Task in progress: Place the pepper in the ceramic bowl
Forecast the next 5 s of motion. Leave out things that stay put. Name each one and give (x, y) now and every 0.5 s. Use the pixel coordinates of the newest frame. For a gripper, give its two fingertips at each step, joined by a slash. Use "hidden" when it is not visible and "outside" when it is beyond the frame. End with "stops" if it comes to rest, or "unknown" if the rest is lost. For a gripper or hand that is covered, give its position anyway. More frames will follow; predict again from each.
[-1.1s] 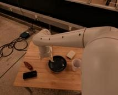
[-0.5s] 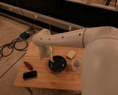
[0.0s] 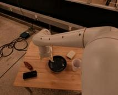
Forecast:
dark red pepper: (28, 66) (28, 66) (28, 66) (28, 66) (28, 66) (28, 66) (28, 66) (29, 66) (29, 66) (32, 61) (40, 56)
robot's right gripper: (42, 62)/(53, 61) (42, 62)/(53, 61) (42, 62)/(53, 61) (35, 67)/(46, 62) (29, 71)/(40, 65) (28, 74)/(37, 67) (26, 73)/(34, 66) (24, 71)/(33, 64) (27, 69)/(31, 66) (31, 63)/(32, 63) (40, 57)/(40, 56)

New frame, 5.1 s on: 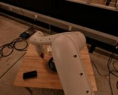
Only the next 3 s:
dark red pepper: (42, 55) (49, 55) (55, 57) (58, 60) (59, 61) (60, 63) (60, 64)
robot's right gripper: (41, 56)/(42, 56) (49, 56)/(49, 56) (55, 58)/(56, 58) (56, 63)/(62, 62) (54, 65)/(65, 63) (54, 65)/(66, 63) (54, 64)/(66, 62)

